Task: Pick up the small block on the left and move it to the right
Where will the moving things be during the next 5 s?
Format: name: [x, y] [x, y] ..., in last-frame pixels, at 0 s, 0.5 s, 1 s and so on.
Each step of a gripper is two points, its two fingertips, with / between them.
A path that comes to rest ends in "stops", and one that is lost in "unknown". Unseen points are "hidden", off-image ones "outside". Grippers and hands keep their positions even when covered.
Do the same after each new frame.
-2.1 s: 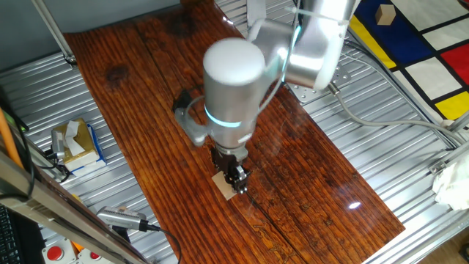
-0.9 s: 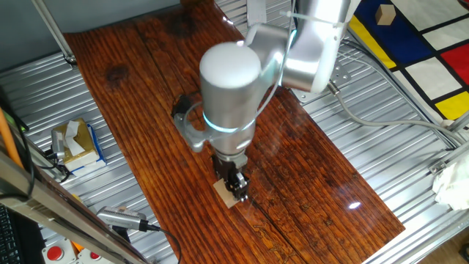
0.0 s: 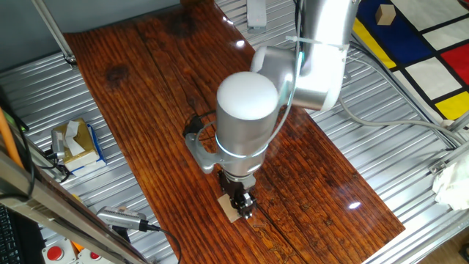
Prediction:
small wooden block: [232, 206] [237, 208] [242, 213] [243, 216] [244, 216] [244, 217] [245, 219] stops
gripper: [240, 212]/[228, 195] [244, 214]/[233, 197] [249, 220]/[238, 202] [250, 222]/[240, 204] [251, 223]/[240, 205] [251, 224]/[240, 206] [251, 225]/[240, 207] [251, 226]/[241, 209] stops

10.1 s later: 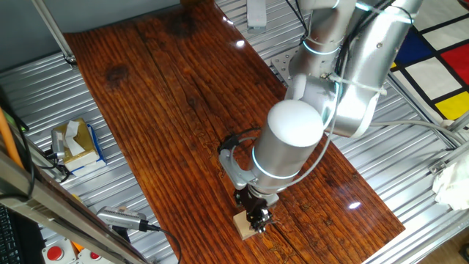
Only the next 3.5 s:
gripper: [252, 227]/[239, 206] [250, 220]/[240, 205] [238, 205]/[238, 205] [227, 194]/[227, 194] [218, 184]/[218, 184] [212, 180]/[212, 180] stops

